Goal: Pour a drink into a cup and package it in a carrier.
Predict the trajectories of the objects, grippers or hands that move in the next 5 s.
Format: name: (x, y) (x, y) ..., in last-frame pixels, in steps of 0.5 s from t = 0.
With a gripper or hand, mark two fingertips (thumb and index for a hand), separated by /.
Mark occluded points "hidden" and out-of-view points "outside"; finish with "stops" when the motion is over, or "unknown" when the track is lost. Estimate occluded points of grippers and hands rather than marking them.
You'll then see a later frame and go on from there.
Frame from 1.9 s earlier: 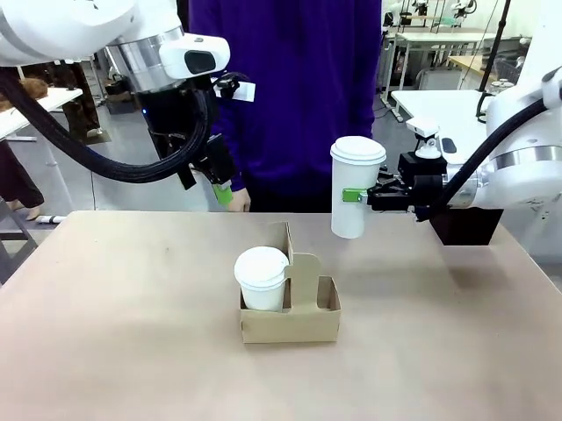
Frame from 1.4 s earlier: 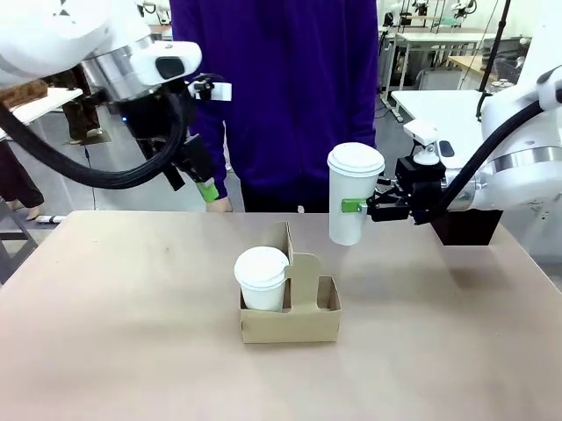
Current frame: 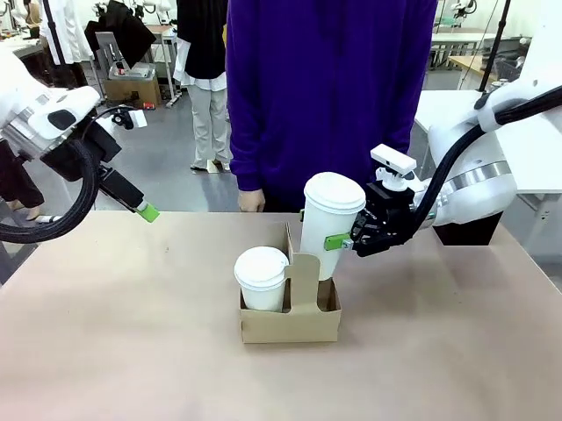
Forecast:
white lidded paper cup: (328, 225) (328, 226) (328, 242) (326, 253) (321, 263) (317, 276) (317, 281) (317, 285) stops
robot's right gripper: (302, 219)/(325, 242) (302, 220)/(325, 243) (303, 235)/(326, 258) (301, 247)/(324, 269) (297, 257)/(320, 277) (294, 271)/(317, 291) (295, 276)/(319, 297) (296, 271)/(325, 296) (309, 261)/(336, 287) (335, 249)/(361, 275) (404, 227)/(424, 250)

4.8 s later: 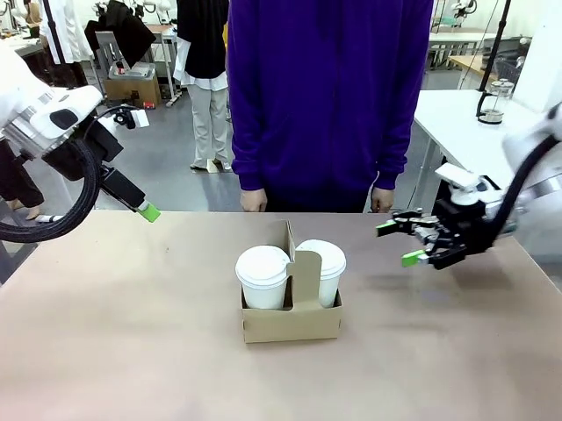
white lidded paper cup: (317, 286) (317, 286) (317, 286) (317, 286) (317, 286) (317, 286) (321, 273) (339, 209) (358, 150) (414, 120) (474, 115)
white lidded paper cup: (264, 289) (264, 289) (264, 289) (264, 289) (264, 289) (264, 289) (272, 277) (311, 214) (351, 156) (426, 126) (457, 118)
brown cardboard cup carrier: (292, 298) (292, 298) (292, 298) (292, 298) (292, 298) (292, 298) (297, 286) (326, 222) (355, 164) (418, 132) (464, 122)
hand on the left: (263, 210)/(257, 215) (263, 210)/(257, 216) (264, 210)/(258, 216) (264, 210)/(258, 216) (270, 196)/(265, 203) (285, 183)/(282, 195) (304, 233)/(299, 247) (339, 168)/(341, 178) (377, 108)/(382, 116) (435, 84)/(437, 91) (479, 85)/(486, 87)
hand on the right: (373, 208)/(378, 213) (373, 208)/(377, 213) (374, 209)/(378, 213) (374, 209)/(379, 214) (373, 209)/(377, 214) (370, 206)/(373, 211) (362, 194)/(360, 201) outside outside outside outside
robot's right gripper: (378, 235)/(401, 260) (445, 228)/(453, 248) (481, 248)/(483, 265) stops

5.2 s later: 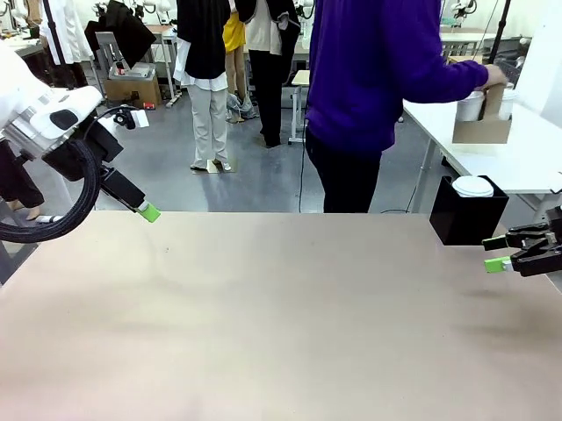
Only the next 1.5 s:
white lidded paper cup: (498, 113) (515, 107) (520, 106) (521, 107)
white lidded paper cup: (469, 114) (496, 109) (505, 108) (507, 109)
brown cardboard cup carrier: (483, 118) (507, 112) (514, 111) (515, 111)
hand on the left: (497, 86)/(505, 86) (522, 81)/(528, 84) (530, 77)/(536, 81) (462, 125)/(460, 129)

